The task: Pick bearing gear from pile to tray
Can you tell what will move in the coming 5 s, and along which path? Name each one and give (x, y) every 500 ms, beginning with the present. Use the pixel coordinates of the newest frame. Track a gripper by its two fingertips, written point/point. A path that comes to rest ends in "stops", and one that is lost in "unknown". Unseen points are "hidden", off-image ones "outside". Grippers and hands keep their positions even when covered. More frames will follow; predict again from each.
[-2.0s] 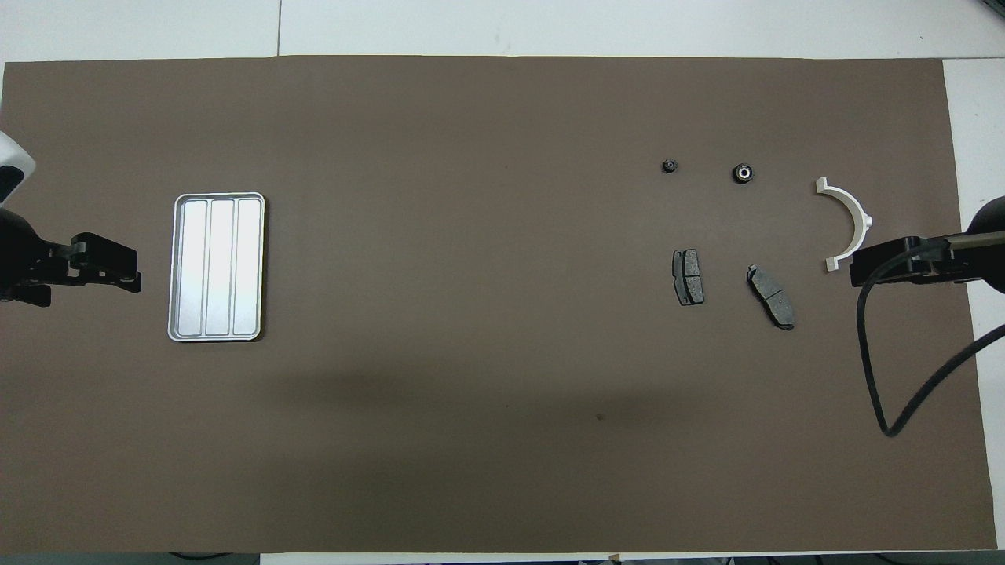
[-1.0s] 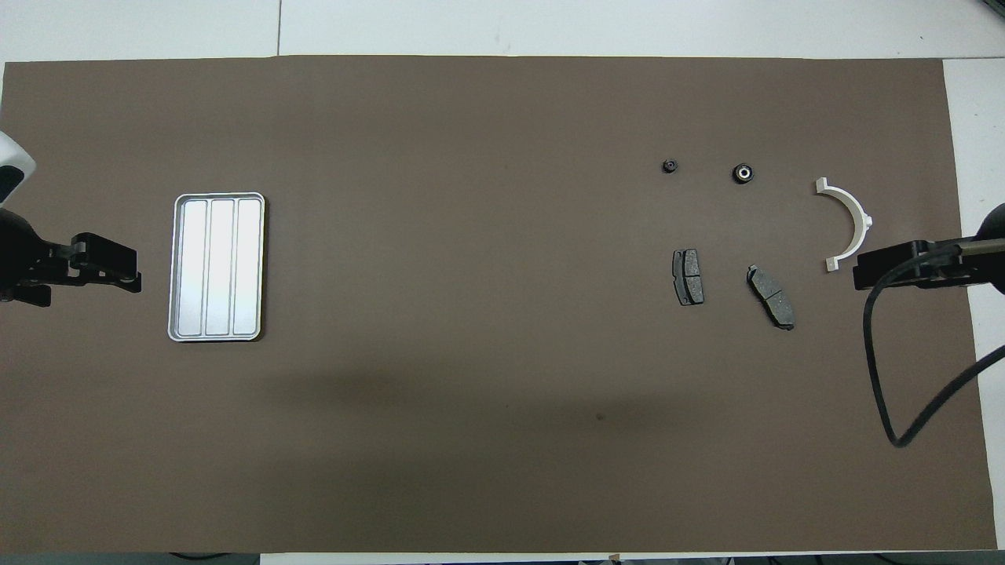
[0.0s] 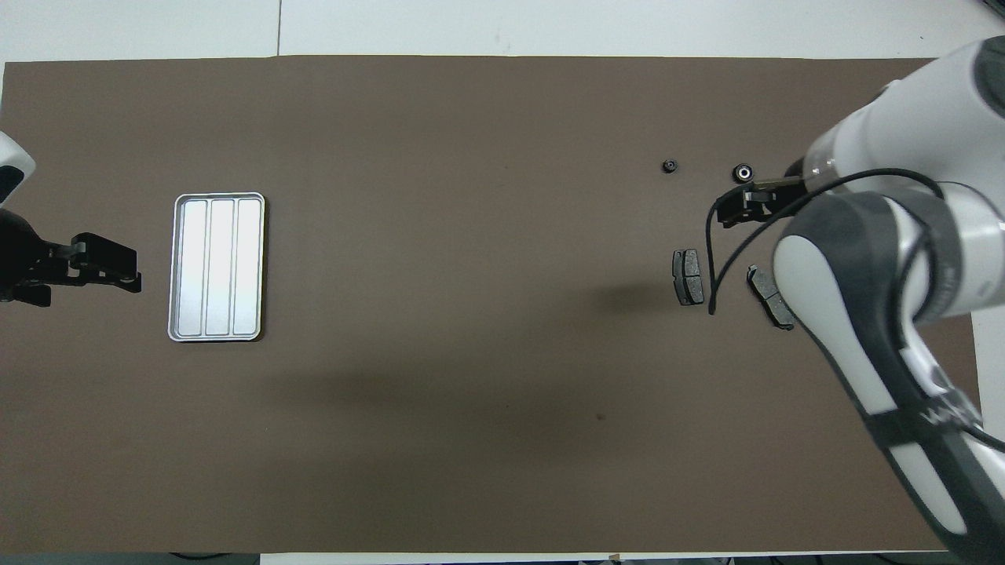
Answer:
robot's right gripper: (749, 201)/(687, 200) (703, 186)/(649, 176) (706, 175)/(653, 164) (703, 178)/(655, 166) (694, 173)/(667, 165) (690, 168)/(677, 164) (693, 177)/(680, 172) (599, 209)/(584, 201) (456, 261)/(443, 250) (446, 259)/(435, 251) (444, 255)/(433, 246)

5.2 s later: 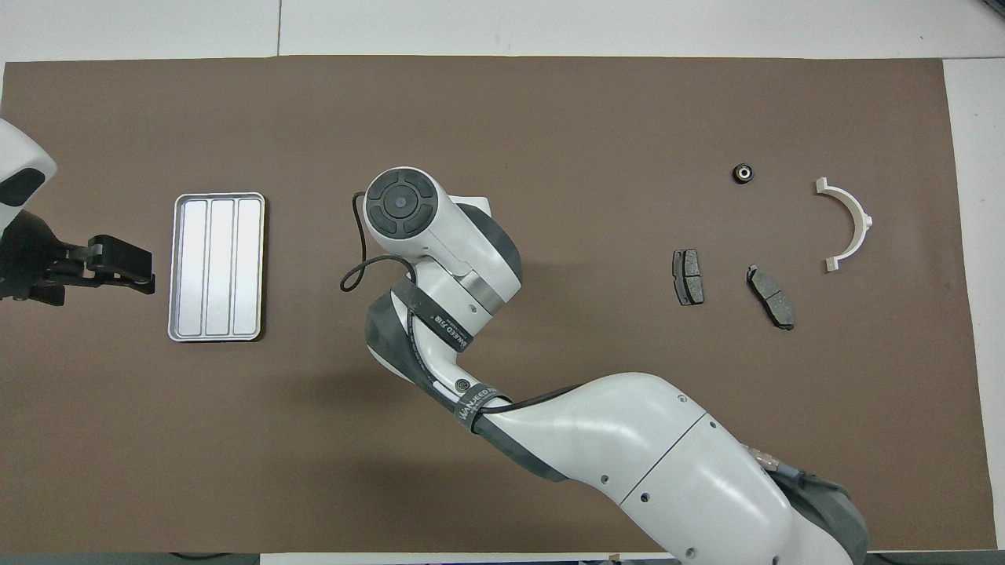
small black bearing gear: hidden hidden (433, 253) (433, 253) (433, 253) (433, 253) (433, 253) hidden (408, 243) (307, 255) (238, 277)
robot's left gripper: (145, 282)/(59, 294) (158, 267)/(73, 281) (230, 251)/(150, 270) (333, 228)/(263, 252) (425, 228)/(366, 251) (449, 224)/(398, 248) (443, 239)/(404, 257) (450, 244)/(413, 262) (430, 243)/(418, 249) (311, 243)/(296, 247) (213, 286)/(198, 286)
robot's right gripper: (444, 255)/(429, 243) (479, 264)/(436, 232) (653, 168)/(592, 154) (803, 142)/(743, 144) (784, 168)/(730, 169) (773, 172)/(719, 173) (767, 172)/(715, 173) (764, 172)/(716, 173) (763, 173)/(720, 175) (758, 171)/(737, 172) (751, 178)/(731, 180)

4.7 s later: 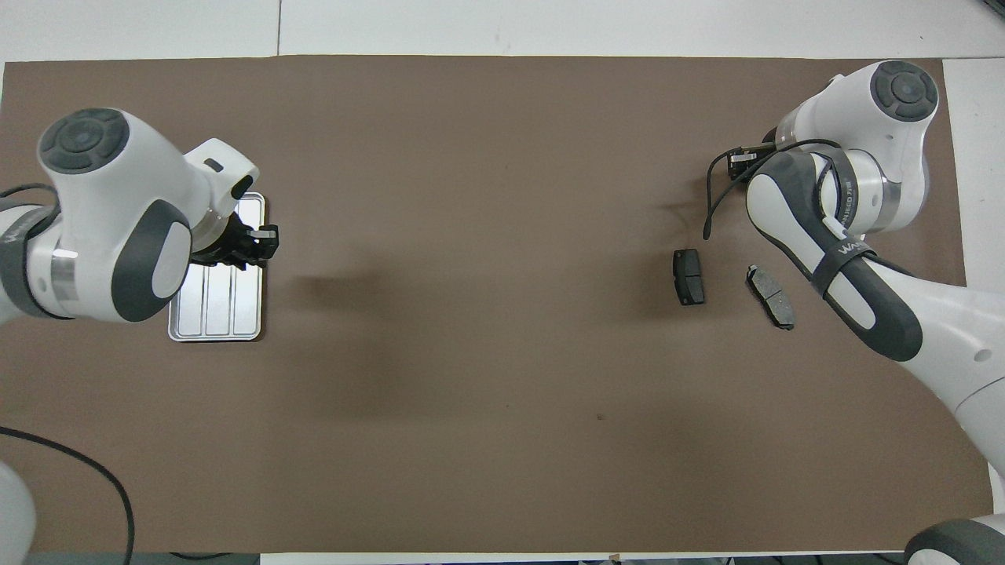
small black bearing gear: (257, 261) (229, 284) (214, 298) (218, 298) (218, 298) (218, 298) hidden hidden hidden (218, 298) (218, 298)
robot's left gripper: (255, 260)/(240, 262) (205, 285)/(191, 285) (211, 296)/(198, 297) (221, 298)/(206, 300) (234, 283)/(186, 289) (261, 264)/(206, 274) (354, 250)/(300, 268) (453, 243)/(404, 265) (472, 252)/(428, 273) (458, 256)/(437, 266) (396, 230)/(377, 239)
robot's right gripper: (757, 171)/(737, 172) (729, 184)/(707, 185) (504, 254)/(482, 244) (459, 268)/(441, 259) (459, 263)/(441, 254) (485, 262)/(455, 245) (544, 232)/(492, 202) (678, 170)/(615, 158) (747, 156)/(683, 145) (777, 142)/(710, 139) (868, 143)/(794, 148)

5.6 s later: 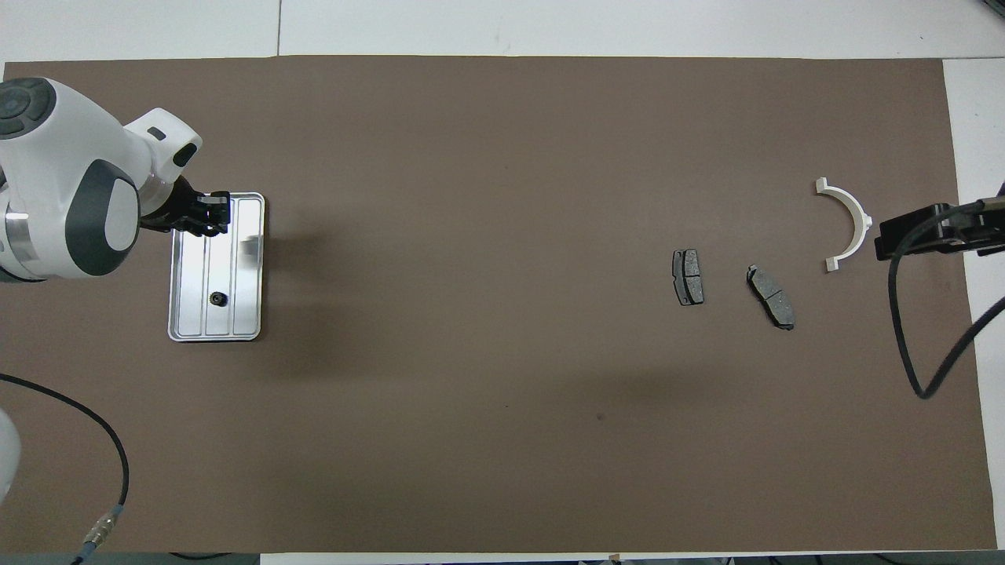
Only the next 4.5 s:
black bearing gear with silver centre: (214, 229) (218, 245) stops
robot's left gripper: (218, 225)/(197, 228) (225, 241)/(205, 244) (227, 247)/(205, 251) (191, 228)/(129, 241) (135, 258)/(60, 273) (142, 268)/(68, 283) (141, 265)/(66, 280) (117, 271)/(38, 287) (116, 266)/(34, 279) (138, 264)/(56, 274)

